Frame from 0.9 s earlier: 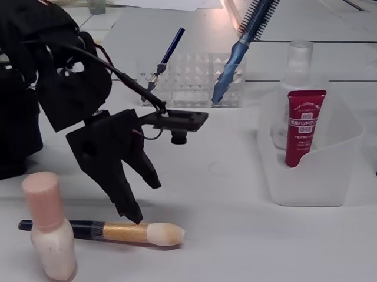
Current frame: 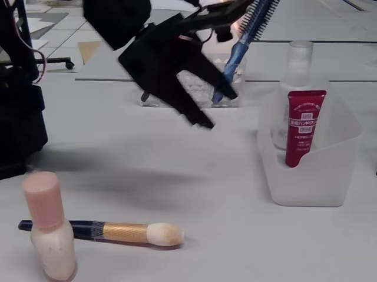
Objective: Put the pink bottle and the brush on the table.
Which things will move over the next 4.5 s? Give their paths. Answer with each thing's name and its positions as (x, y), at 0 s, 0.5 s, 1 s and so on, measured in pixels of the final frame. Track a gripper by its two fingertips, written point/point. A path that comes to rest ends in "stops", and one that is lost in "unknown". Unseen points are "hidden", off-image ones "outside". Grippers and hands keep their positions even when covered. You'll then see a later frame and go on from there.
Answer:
black robot gripper: (212, 127)/(236, 98) (244, 49)/(253, 33) (216, 65)/(220, 55) (173, 106)/(175, 99) (148, 129)/(150, 124) (142, 135)/(145, 130) (141, 136)/(144, 131) stops

